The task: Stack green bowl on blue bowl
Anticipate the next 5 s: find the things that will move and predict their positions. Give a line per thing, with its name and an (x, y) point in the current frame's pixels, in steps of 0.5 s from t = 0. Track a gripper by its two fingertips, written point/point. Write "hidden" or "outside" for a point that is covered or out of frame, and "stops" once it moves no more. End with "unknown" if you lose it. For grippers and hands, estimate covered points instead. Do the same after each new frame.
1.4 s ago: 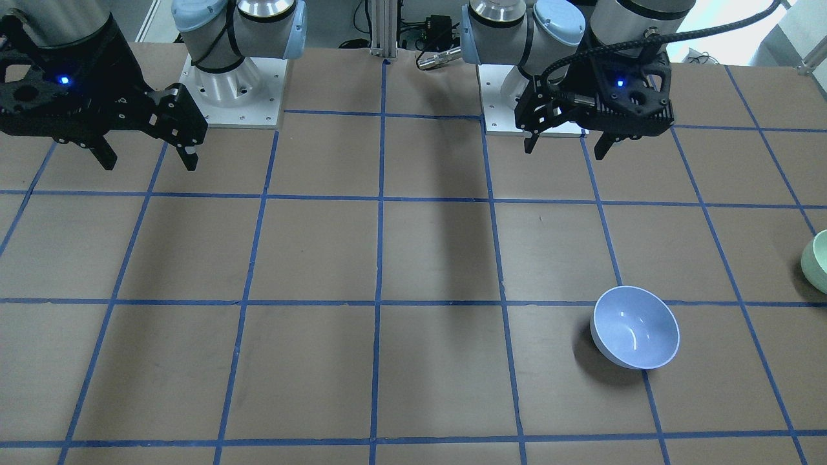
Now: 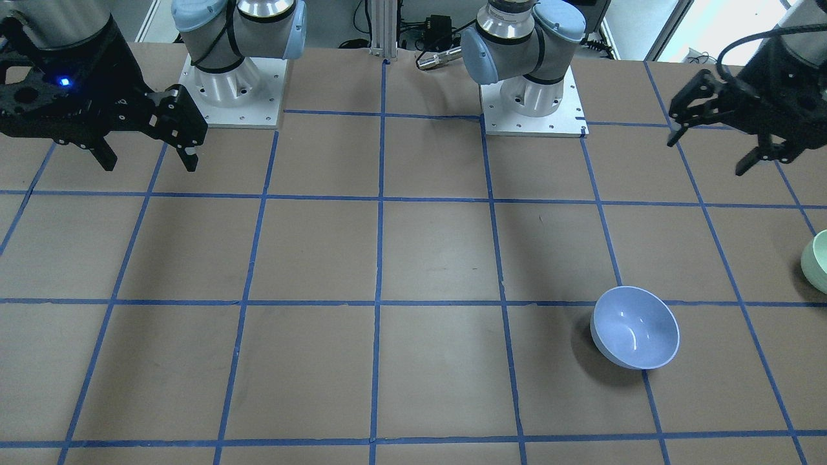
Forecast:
green bowl: (826, 264) (826, 264) (826, 264) (826, 264) (826, 264) (826, 264) (826, 266) (826, 270) (821, 274) (767, 293) (714, 312)
robot's left gripper: (732, 171)/(671, 145) outside/(791, 171) outside/(826, 191) outside outside/(816, 234) (826, 276)/(808, 242) (817, 266)/(812, 257) (824, 258)/(822, 253) outside (798, 273)/(797, 269) (699, 279)/(697, 276)

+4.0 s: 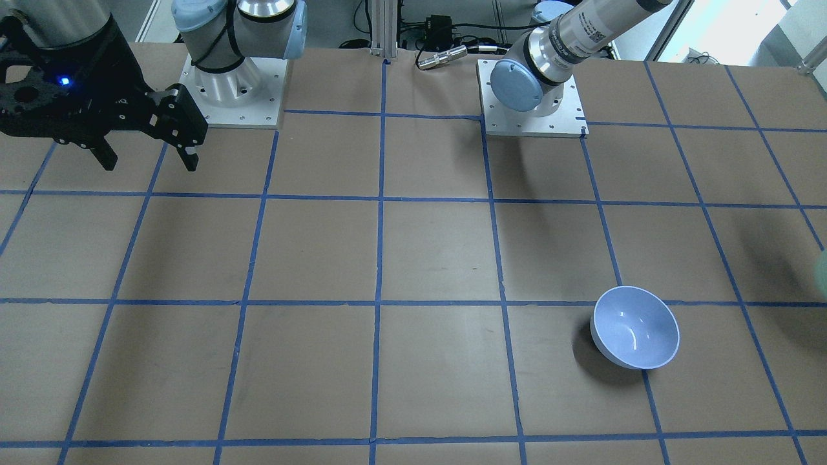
green bowl: (826, 273) (772, 291) (719, 310) (675, 324) (659, 324) (645, 324) stops
robot's left gripper: outside (805, 272)/(804, 269) (708, 278)/(706, 275) (638, 290)/(637, 287) (620, 289)/(618, 286) (620, 292)/(618, 288) (655, 296)/(633, 260) (689, 226)/(644, 181) (676, 168)/(616, 136) (585, 150)/(523, 135) (565, 149)/(502, 141)

